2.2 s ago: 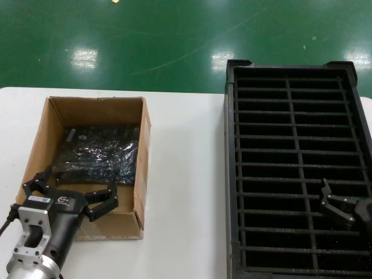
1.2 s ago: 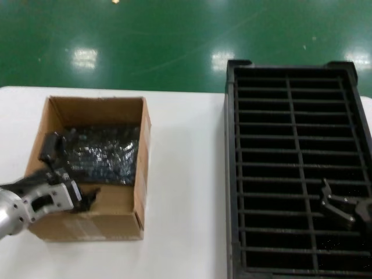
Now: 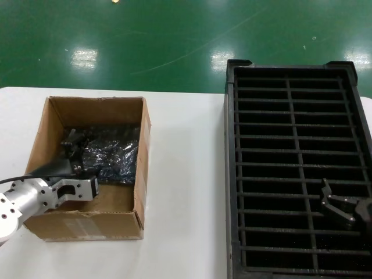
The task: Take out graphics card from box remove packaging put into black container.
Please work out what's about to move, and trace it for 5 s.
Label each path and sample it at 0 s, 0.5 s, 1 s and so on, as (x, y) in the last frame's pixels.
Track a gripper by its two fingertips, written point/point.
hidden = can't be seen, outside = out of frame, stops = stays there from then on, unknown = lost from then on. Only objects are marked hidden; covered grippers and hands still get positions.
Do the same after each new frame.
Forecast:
graphics card: (94, 155) (94, 155) (95, 154) (92, 151) (89, 132) (86, 109) (117, 156) (127, 176) stops
translucent antistatic bag: (98, 155) (98, 155) (98, 154) (95, 151) (93, 132) (90, 109) (125, 157) (135, 177) stops
robot's left gripper: (93, 138)/(98, 168) (90, 149)/(93, 164) (90, 155)/(91, 160) (82, 139)/(83, 142) (76, 112)/(77, 115) (74, 93)/(75, 97) (113, 140)/(114, 144) (122, 161)/(123, 165) stops
robot's right gripper: (327, 181)/outside (327, 181)/outside (327, 181)/outside (327, 181)/outside (327, 181)/outside (327, 181)/outside (327, 181)/outside (327, 181)/outside (305, 168)/(367, 161) (241, 186)/(294, 158) (217, 200)/(256, 171)

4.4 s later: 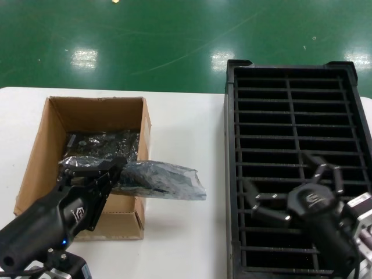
robot's right gripper: (250, 179)/(306, 155) (223, 198)/(265, 167) (195, 203)/(220, 183) (207, 191)/(217, 183) (201, 193)/(204, 190) (187, 192)/(189, 189) (180, 183)/(182, 180) (167, 196)/(169, 193) (166, 190)/(171, 184) (147, 200)/(159, 186) (148, 191)/(155, 185)

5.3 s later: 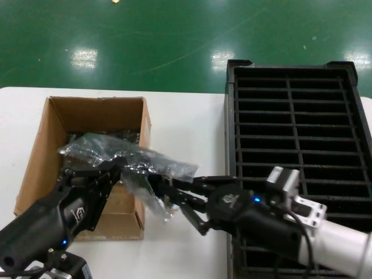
graphics card: (134, 173) (195, 172) (274, 159) (276, 160) (269, 181) (273, 200) (277, 219) (289, 226) (288, 249) (290, 261) (296, 256)
translucent antistatic bag: (129, 167) (138, 158) (141, 162) stops
robot's right gripper: (166, 184)/(171, 179) (217, 187)/(221, 181) (300, 178)/(306, 173) (305, 175)/(310, 170) (299, 193)/(302, 185) (303, 209)/(305, 201) (306, 223)/(307, 215) (327, 225)/(326, 216) (332, 244)/(329, 236) (333, 266)/(330, 256) (325, 251)/(324, 243)

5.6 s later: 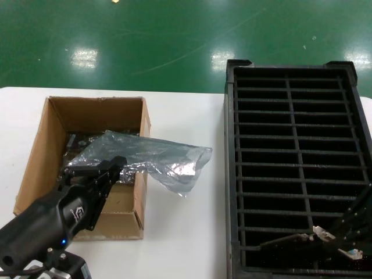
graphics card: (302, 251) (301, 249) (295, 250) (271, 253) stops
translucent antistatic bag: (142, 160) (142, 160) (142, 160) (142, 160) (142, 160) (151, 154) (195, 124) (178, 153) (184, 185) (184, 200) (184, 205)
robot's left gripper: (122, 162)/(123, 165) (122, 162)/(123, 165) (122, 162)/(123, 165) (122, 162)/(123, 165) (122, 162)/(123, 165) (123, 161)/(124, 164) (158, 137)/(161, 140) (155, 162)/(159, 164) (168, 136)/(181, 141) (101, 58)/(135, 78) (89, 57)/(149, 87)
robot's right gripper: (331, 245)/(330, 237) (330, 239)/(329, 231) (325, 245)/(324, 237) (310, 251)/(309, 239) (306, 238)/(305, 208) (295, 180)/(315, 135) (298, 183)/(322, 129) (299, 184)/(324, 128) (299, 184)/(324, 128) (294, 182)/(321, 126) (273, 167)/(307, 116)

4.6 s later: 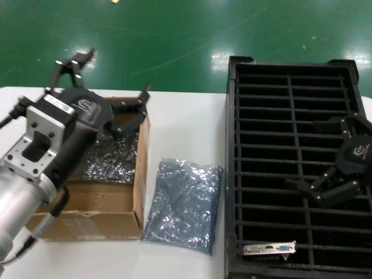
robot's left gripper: (99, 57)/(142, 81) (85, 59)/(148, 89) (74, 74)/(142, 99) (63, 102)/(130, 119) (54, 141)/(118, 150) (50, 167)/(112, 172) stops
robot's right gripper: (288, 179)/(317, 124) (269, 163)/(306, 114) (265, 151)/(312, 112) (278, 149)/(333, 122) (304, 161)/(364, 148) (321, 175)/outside stops

